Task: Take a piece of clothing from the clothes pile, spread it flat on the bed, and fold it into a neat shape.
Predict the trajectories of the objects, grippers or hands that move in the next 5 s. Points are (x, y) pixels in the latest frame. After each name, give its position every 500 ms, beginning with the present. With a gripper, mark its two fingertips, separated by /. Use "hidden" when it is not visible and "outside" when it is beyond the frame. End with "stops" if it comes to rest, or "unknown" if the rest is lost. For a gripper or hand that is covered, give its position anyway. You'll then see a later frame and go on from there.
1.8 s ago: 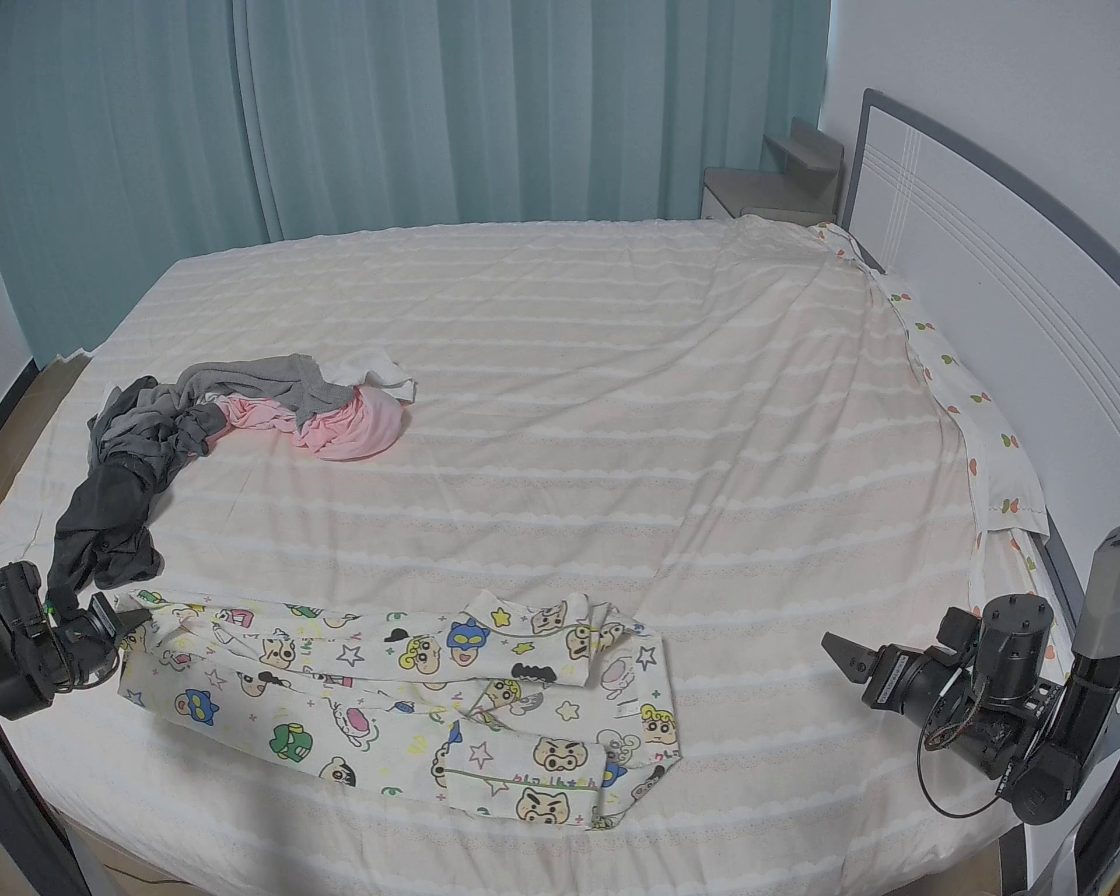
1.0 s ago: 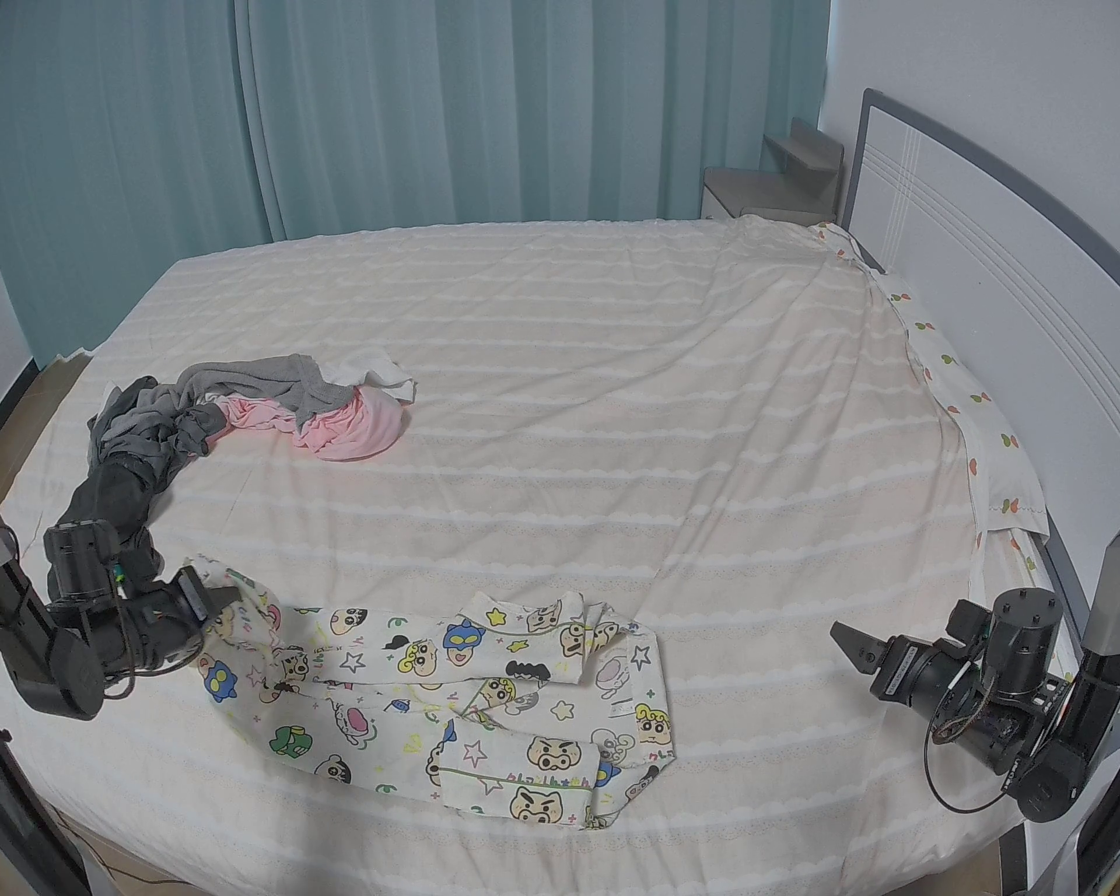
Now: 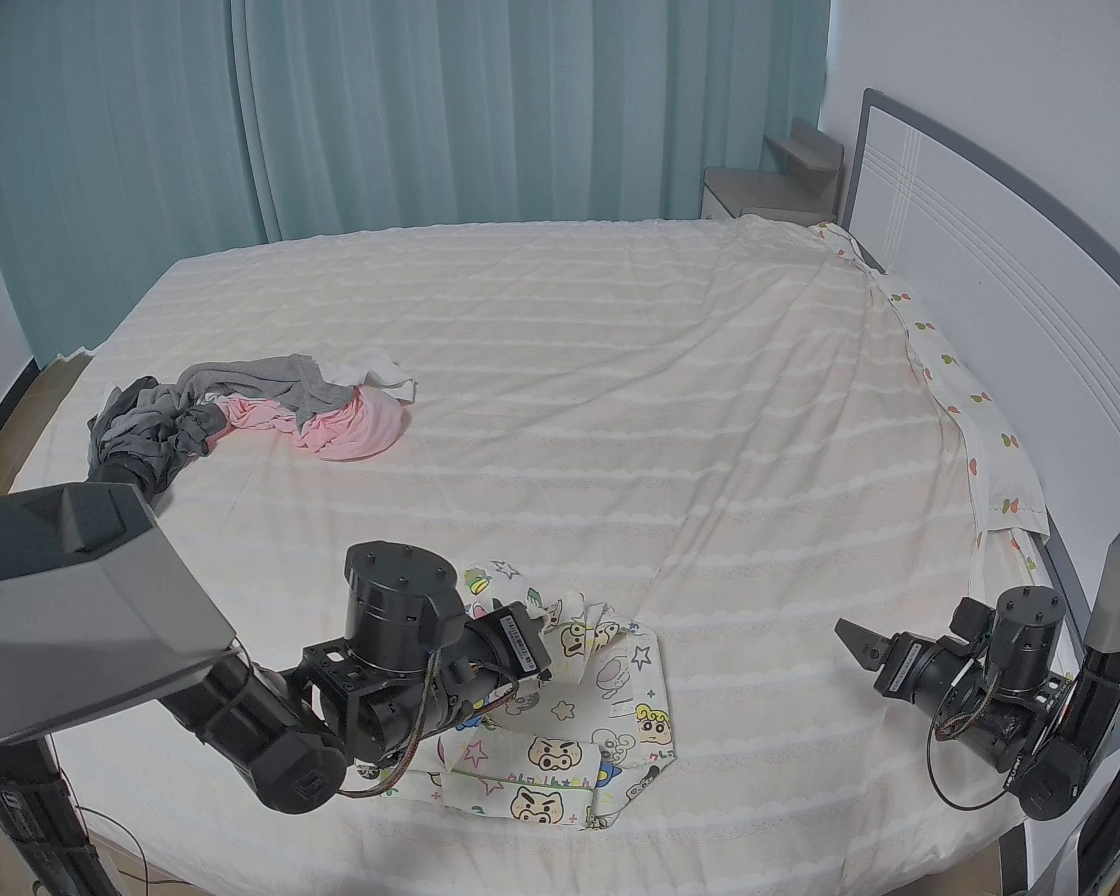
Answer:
robot's left gripper: (534, 617)/(539, 615) (555, 618)/(576, 607) (517, 612)/(598, 566) (382, 620)/(437, 557) (317, 660)/(345, 590) (317, 696)/(346, 634) (319, 709)/(349, 649) stops
robot's right gripper: (844, 615)/(904, 633) (844, 615)/(905, 633) (842, 616)/(903, 634) (758, 661)/(807, 687) (602, 737)/(661, 750) (501, 773)/(573, 779) (507, 741)/(579, 753) (493, 735)/(569, 750) (497, 723)/(573, 740) (548, 731)/(552, 732) (584, 736)/(587, 737)

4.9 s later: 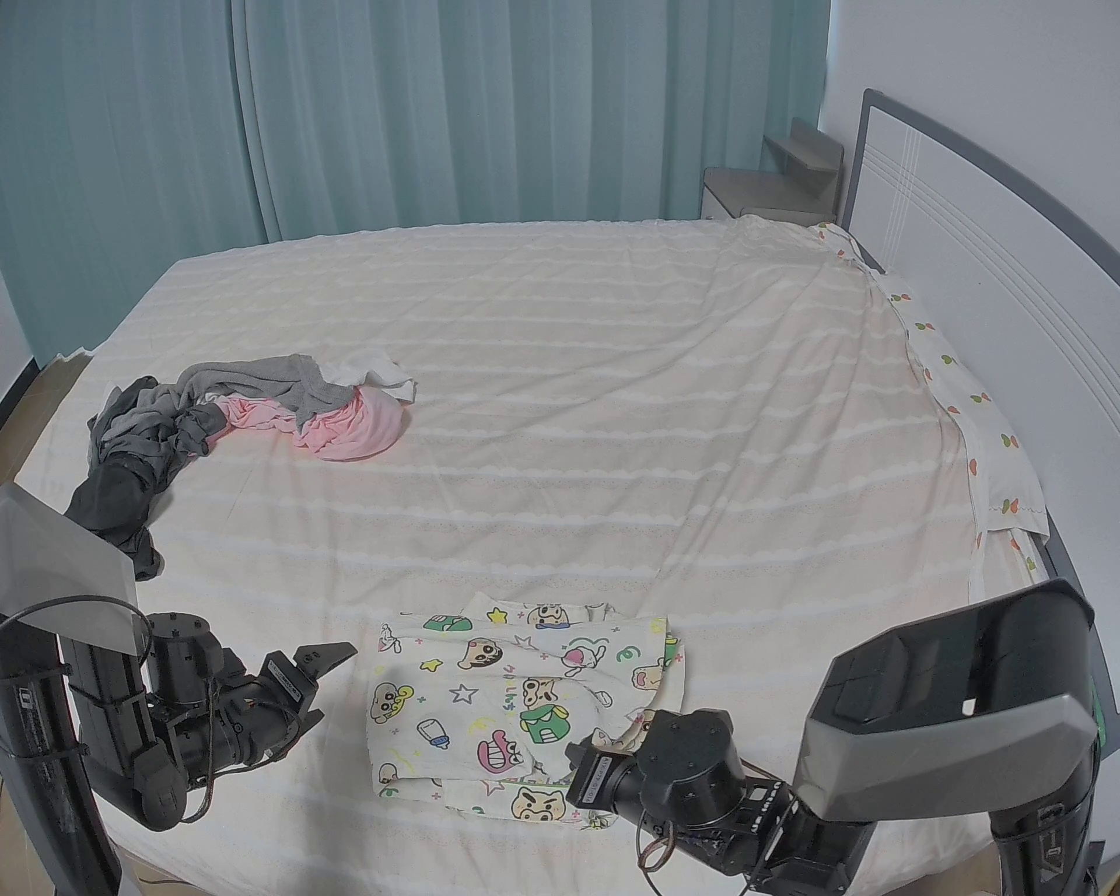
robot's right gripper: (573, 739)/(577, 739) (621, 742)/(625, 742) (670, 756)/(673, 756) (684, 747)/(687, 747) (653, 737)/(701, 745) (603, 749)/(672, 756) (629, 752)/(632, 752) (648, 758)/(652, 758) (656, 789)/(662, 789) (658, 746)/(731, 747) (626, 608)/(693, 628)

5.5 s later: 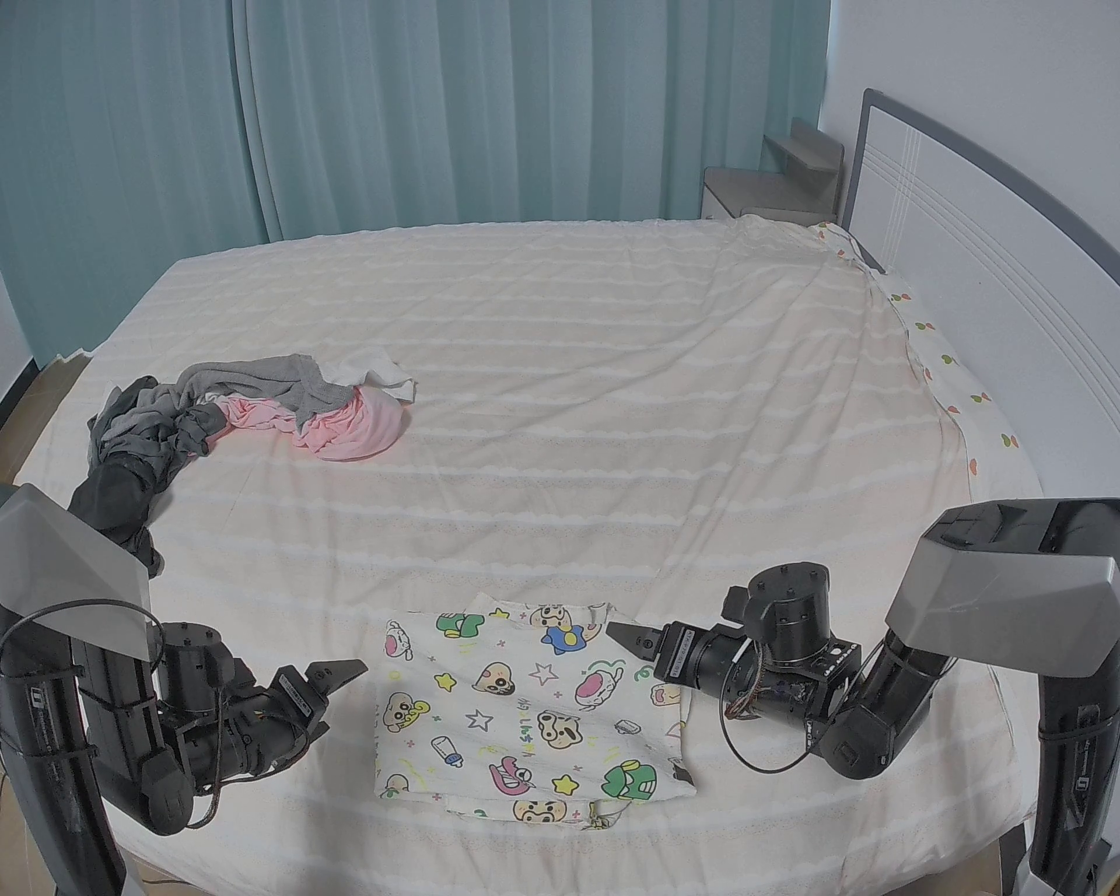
robot's left gripper: (324, 723)/(359, 667) (324, 723)/(359, 668) (324, 723)/(359, 668) (324, 724)/(360, 669) (325, 725)/(361, 669) (329, 727)/(365, 673) (330, 728)/(369, 675) (331, 728)/(370, 676) (331, 729)/(370, 677) (336, 731)/(377, 681) (339, 733)/(395, 700)
robot's right gripper: (611, 619)/(678, 637) (645, 619)/(648, 620) (678, 581)/(680, 582) (674, 584)/(689, 591) (688, 611)/(747, 634) (680, 691)/(741, 705) (635, 752)/(703, 757) (649, 756)/(676, 757) (676, 775)/(679, 775) (691, 790)/(696, 789) (663, 741)/(729, 743)

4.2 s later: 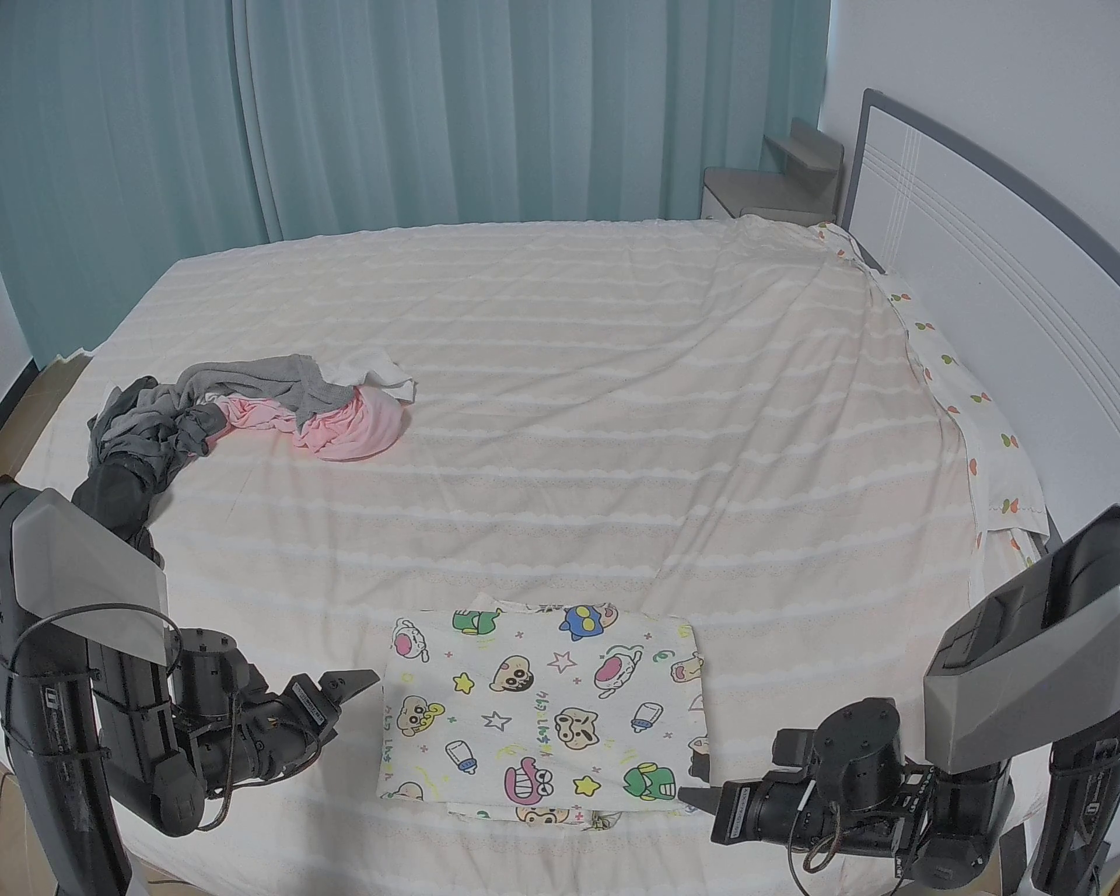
robot's left gripper: (333, 729)/(372, 677) (337, 733)/(385, 692) (345, 727)/(402, 697) (349, 717)/(408, 692) (371, 715)/(428, 691) (390, 716)/(448, 695) (399, 704)/(454, 678) (421, 689)/(443, 677) (425, 687)/(429, 686) (426, 693)/(430, 692) (422, 684)/(427, 683)
robot's right gripper: (683, 785)/(686, 785) (675, 789)/(719, 785) (654, 706)/(718, 712) (636, 691)/(699, 696) (627, 696)/(690, 702) (628, 690)/(692, 697) (623, 684)/(686, 691) (619, 678)/(682, 686) (617, 682)/(680, 689) (628, 687)/(652, 690) (641, 686)/(645, 686)

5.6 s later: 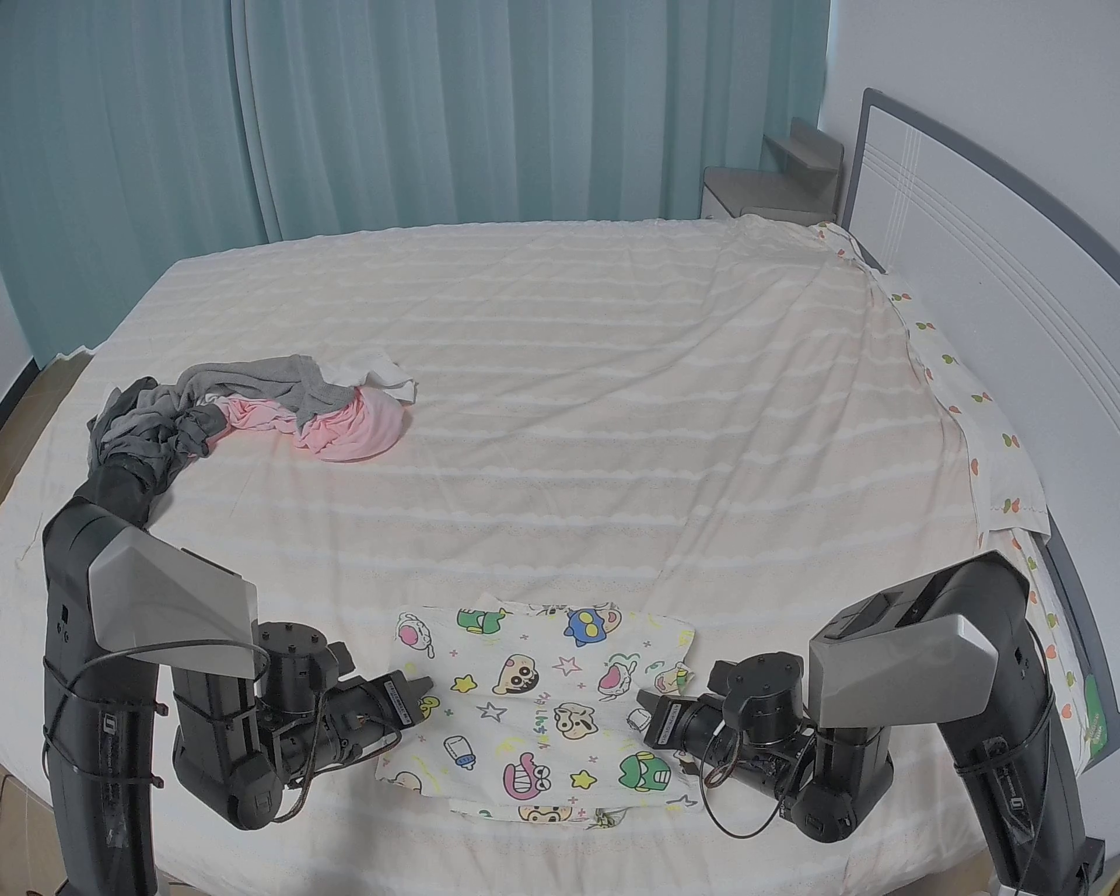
robot's left gripper: (416, 678)/(421, 676) (409, 676)/(414, 674) (403, 674)/(408, 673) (401, 674)/(405, 672) (400, 673)/(405, 671) (397, 674)/(402, 672) (386, 682)/(410, 672) (339, 684)/(396, 655) (255, 604)/(303, 567) (163, 647)/(211, 631) (72, 722)/(134, 748)
robot's right gripper: (641, 686)/(645, 686) (640, 684)/(643, 685) (638, 678)/(641, 679) (638, 678)/(641, 678) (637, 678)/(641, 678) (637, 678)/(641, 678) (631, 679)/(655, 682) (647, 663)/(714, 673) (805, 552)/(867, 574) (976, 557)/(1024, 575) (1043, 703)/(1091, 683)

